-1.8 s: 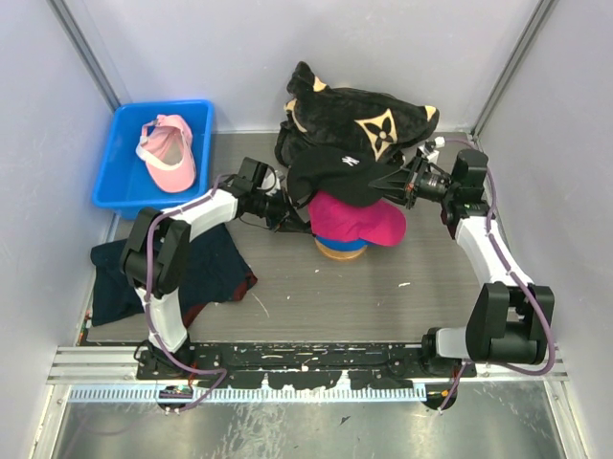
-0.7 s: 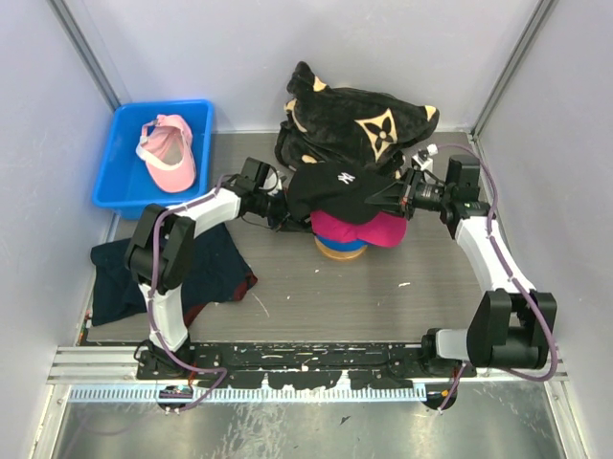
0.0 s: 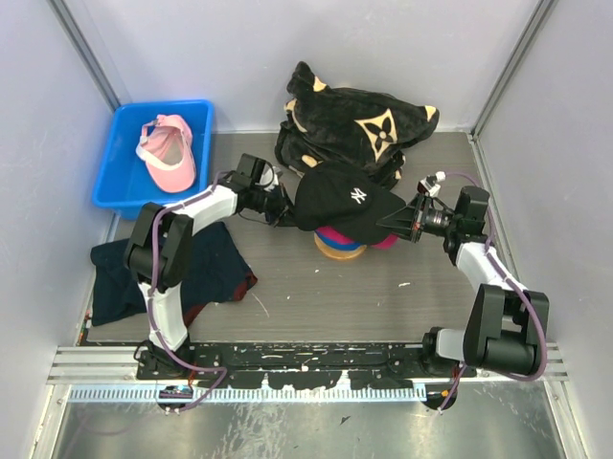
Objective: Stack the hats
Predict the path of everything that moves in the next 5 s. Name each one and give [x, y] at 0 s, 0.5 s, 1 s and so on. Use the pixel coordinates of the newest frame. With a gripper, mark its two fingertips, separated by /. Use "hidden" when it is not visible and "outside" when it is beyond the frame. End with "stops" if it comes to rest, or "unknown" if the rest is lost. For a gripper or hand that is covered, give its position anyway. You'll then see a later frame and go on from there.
magenta baseball cap: [350, 215] [342, 211] [331, 208] stops
blue cap: [341, 228] [333, 221] [323, 217] stops
round wooden hat stand: [340, 240] [331, 234] [319, 229] stops
robot's left gripper: [306, 225]/[306, 225] [292, 214]/[292, 214] [292, 215]/[292, 215] [290, 211]/[290, 211] [271, 205]/[274, 199] [283, 199]/[288, 191] [292, 201]/[296, 193] [292, 202]/[292, 202] [294, 208]/[294, 208] stops

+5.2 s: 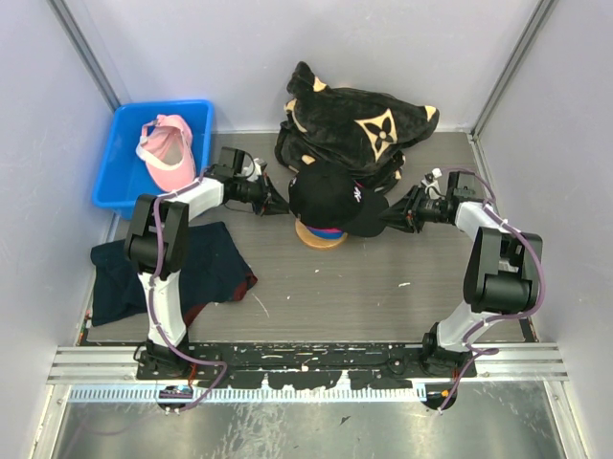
light pink baseball cap: [168, 153] [168, 153] [168, 153] [168, 153] [168, 153] [168, 153] [168, 153] [166, 153] [164, 154] [163, 121] [162, 65]
robot's left gripper: [293, 211]/[293, 211] [288, 216]/[291, 212] [291, 202]/[295, 192] [278, 197]/[281, 187] [244, 186]/[248, 175] [176, 150]/[189, 139] [171, 150]/[188, 142] [176, 157]/[193, 150] [177, 158]/[195, 152] [185, 157]/[185, 157] [180, 89]/[180, 89]
robot's right gripper: [380, 216]/[383, 222] [391, 210]/[396, 217] [392, 208]/[397, 214] [392, 208]/[397, 214] [392, 207]/[397, 214] [394, 202]/[399, 209] [396, 198]/[403, 206] [399, 197]/[406, 205] [401, 194]/[407, 202] [404, 189]/[411, 197] [401, 154]/[407, 162]

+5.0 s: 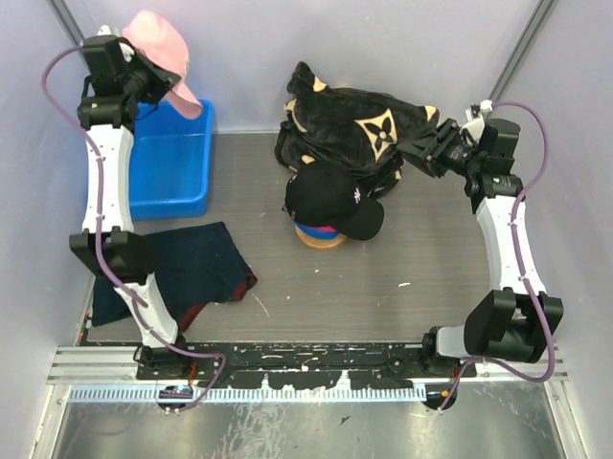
light pink baseball cap: [162, 59] [198, 42] [240, 38] [240, 38] [242, 43] [242, 44] [251, 64] [291, 108] [304, 133] [317, 158] [324, 157]
robot's left gripper: [178, 79]/[178, 79] [231, 71]/[231, 71] [243, 54]/[243, 54] [253, 63]/[253, 63] [256, 66]/[256, 66] [257, 67]/[257, 67] [256, 75]/[256, 73] [231, 116]/[231, 107] [234, 141]/[232, 130] [256, 183]/[255, 174] [284, 211]/[285, 202]
robot's right gripper: [397, 147]/[402, 155] [339, 111]/[339, 123] [317, 103]/[313, 118] [305, 83]/[298, 99] [297, 76]/[291, 89] [291, 75]/[287, 85] [294, 82]/[294, 83] [342, 121]/[342, 122] [368, 139]/[368, 140] [369, 168]/[368, 169] [375, 166]/[374, 167]

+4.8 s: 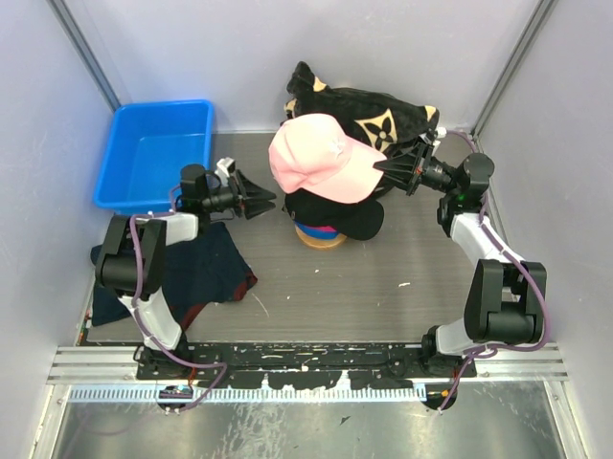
light pink baseball cap: [323, 158] [326, 157] [325, 159] [322, 170] [320, 183] [329, 189] [329, 201] [328, 200] stops
robot's left gripper: [275, 204]/[276, 196] [284, 209]/[286, 201] [292, 203]/[294, 195] [295, 199]/[295, 199] [293, 186]/[293, 186] [291, 194]/[291, 194] [290, 197]/[290, 197] [283, 200]/[283, 200] [284, 202]/[284, 202] [283, 204]/[283, 204] [267, 202]/[270, 194]
robot's right gripper: [373, 167]/[373, 167] [376, 166]/[375, 166] [375, 167]/[375, 168] [371, 174]/[371, 175] [368, 192]/[368, 193] [374, 202]/[374, 203] [374, 222]/[373, 222] [377, 217]/[376, 219] [385, 197]/[383, 205] [391, 187]/[392, 196] [391, 201]/[393, 210]

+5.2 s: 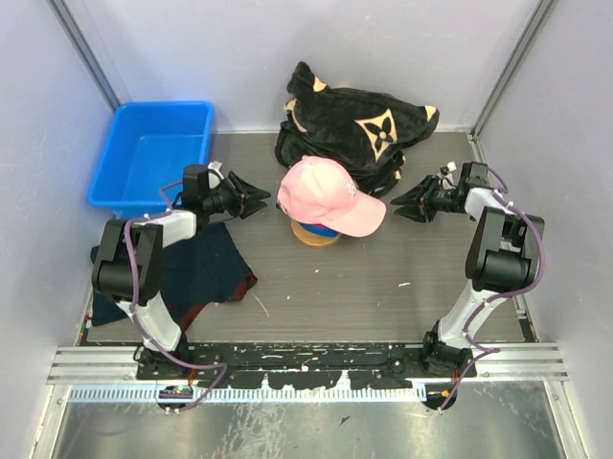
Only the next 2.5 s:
robot's left gripper: [266, 203]/[269, 194] [230, 152]/[244, 143] [176, 207]/[203, 192] [174, 240]/[203, 235] [183, 217]/[212, 216] [182, 220]/[211, 219]
robot's right gripper: [392, 202]/[395, 211] [411, 193]/[422, 203] [411, 189]/[439, 204] [406, 191]/[435, 205] [404, 227]/[433, 233] [396, 230]/[426, 230]

